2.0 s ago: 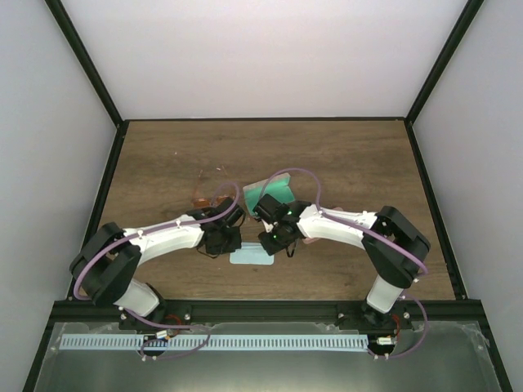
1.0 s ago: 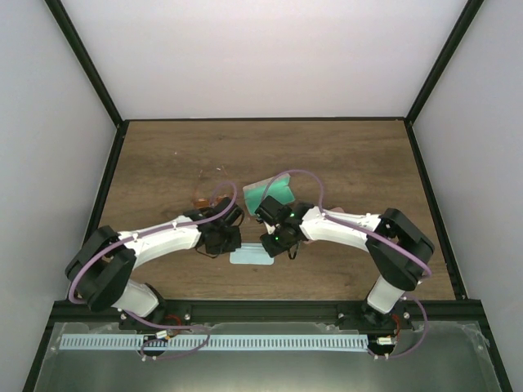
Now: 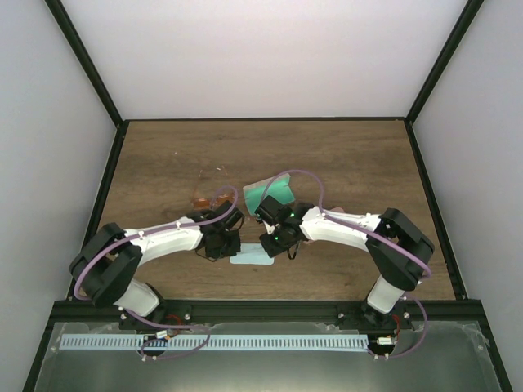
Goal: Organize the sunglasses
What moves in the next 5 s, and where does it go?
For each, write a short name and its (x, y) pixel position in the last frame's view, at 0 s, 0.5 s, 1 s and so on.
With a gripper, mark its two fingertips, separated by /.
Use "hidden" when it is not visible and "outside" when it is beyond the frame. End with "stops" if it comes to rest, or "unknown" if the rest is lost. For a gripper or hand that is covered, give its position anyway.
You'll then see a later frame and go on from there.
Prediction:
left gripper: (233, 254)/(234, 247) (238, 250)/(239, 244) (242, 248)/(243, 242) (242, 248)/(243, 242) (241, 248)/(242, 242) (238, 249)/(239, 243) (235, 249)/(235, 243) (234, 251)/(235, 244) (234, 252)/(235, 246) stops
right gripper: (270, 255)/(265, 246) (271, 258)/(265, 248) (271, 260)/(265, 250) (270, 263)/(264, 253) (272, 268)/(266, 258) (271, 265)/(265, 255) (271, 262)/(265, 252) (268, 260)/(263, 251) stops

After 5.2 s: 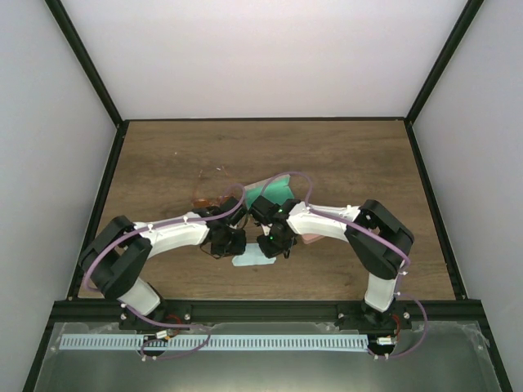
light blue cleaning cloth: (254, 255) (254, 255) (254, 255) (254, 255) (255, 250) (260, 235) (266, 217) (267, 204) stops
left gripper: (239, 252)/(240, 248) (240, 252)/(241, 248) (240, 252)/(241, 248) (238, 252)/(239, 248) (242, 250)/(242, 246) (250, 237)/(251, 233) (258, 220)/(259, 217) (259, 207)/(260, 203) stops
right gripper: (268, 256)/(264, 250) (268, 256)/(264, 250) (268, 256)/(264, 250) (268, 256)/(264, 250) (267, 248)/(264, 242) (271, 231)/(268, 226) (276, 212)/(272, 208) (277, 198)/(274, 194) stops

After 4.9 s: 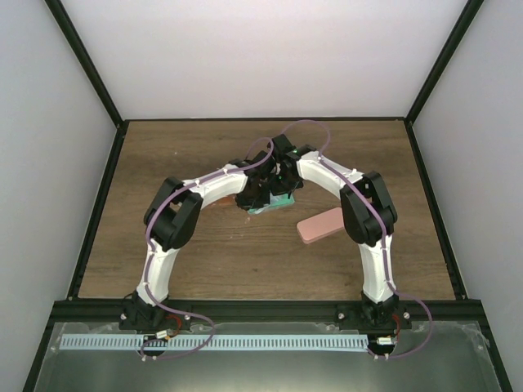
left gripper: (259, 207)/(261, 203) (255, 203)/(261, 201) (255, 203)/(261, 201) (253, 200)/(260, 199) (251, 198)/(258, 196) (251, 199)/(259, 197) (252, 201)/(259, 198) (252, 203)/(260, 201) stops
right gripper: (278, 197)/(274, 194) (279, 198)/(274, 195) (280, 201)/(275, 196) (281, 201)/(275, 196) (282, 202)/(276, 197) (283, 203)/(277, 198) (283, 202)/(277, 197) (286, 193)/(280, 187) (288, 191)/(282, 186) (290, 196)/(284, 190) (291, 199)/(285, 193)

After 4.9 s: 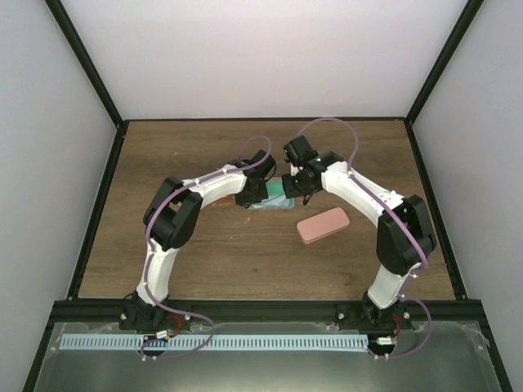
orange-tinted sunglasses: (213, 197) (213, 197) (213, 197) (213, 197) (213, 197) (213, 197) (213, 197) (213, 198) (213, 201) (215, 203) (217, 209)
left gripper: (255, 203)/(262, 201) (257, 200)/(264, 197) (256, 197)/(263, 195) (255, 198)/(262, 195) (248, 200)/(255, 197) (237, 185)/(247, 182) (193, 187)/(207, 182) (189, 202)/(202, 198) (193, 208)/(201, 204) (195, 214)/(200, 209) (198, 219)/(202, 215)
right gripper: (291, 198)/(285, 193) (291, 199)/(285, 194) (290, 201)/(284, 195) (290, 203)/(284, 197) (287, 207)/(283, 200) (284, 205)/(281, 198) (282, 204)/(279, 197) (283, 207)/(279, 200) (280, 207)/(277, 200) (277, 207)/(274, 200) (257, 208)/(254, 201)

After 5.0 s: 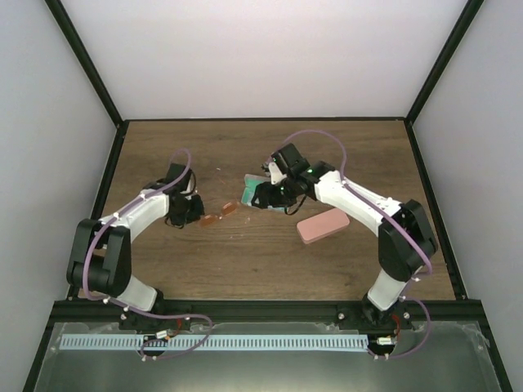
orange-tinted sunglasses: (217, 210) (219, 212) (220, 214) (220, 215) (221, 217) (220, 224) (219, 233) (221, 235) (224, 235) (226, 231) (228, 226)
left gripper: (199, 220)/(202, 216) (199, 220)/(202, 216) (199, 220)/(202, 216) (198, 220)/(201, 216) (198, 220)/(201, 216) (197, 227)/(201, 222) (197, 235)/(201, 229) (198, 228)/(202, 221) (200, 217)/(204, 210) (205, 211)/(211, 206) (210, 205)/(219, 202)
right gripper: (256, 208)/(253, 201) (238, 202)/(234, 195) (236, 200)/(232, 193) (239, 199)/(234, 192) (242, 199)/(237, 191) (245, 205)/(239, 198) (247, 214)/(241, 208) (248, 230)/(243, 222) (247, 244)/(244, 236) (242, 246)/(238, 238) (237, 248)/(232, 239)

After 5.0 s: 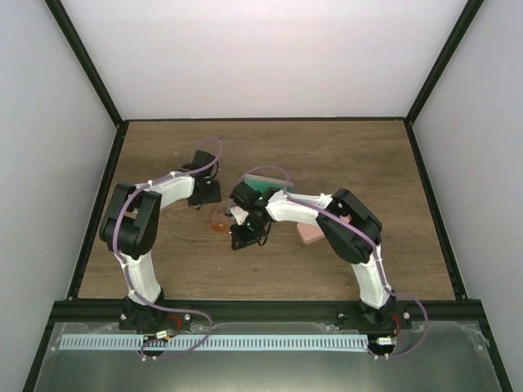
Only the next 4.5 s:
orange-tinted sunglasses: (228, 226) (232, 222) (242, 220) stops
left gripper: (211, 205)/(219, 202) (220, 209)/(228, 206) (226, 219)/(233, 215) (225, 223)/(232, 218) (223, 219)/(231, 214) (226, 214)/(234, 211) (221, 212)/(230, 209) (209, 212)/(221, 209) (209, 222)/(226, 216) (212, 224)/(230, 219)
right gripper: (236, 248)/(232, 239) (240, 242)/(236, 233) (251, 231)/(248, 221) (252, 229)/(249, 220) (258, 225)/(254, 217) (261, 220)/(257, 213) stops

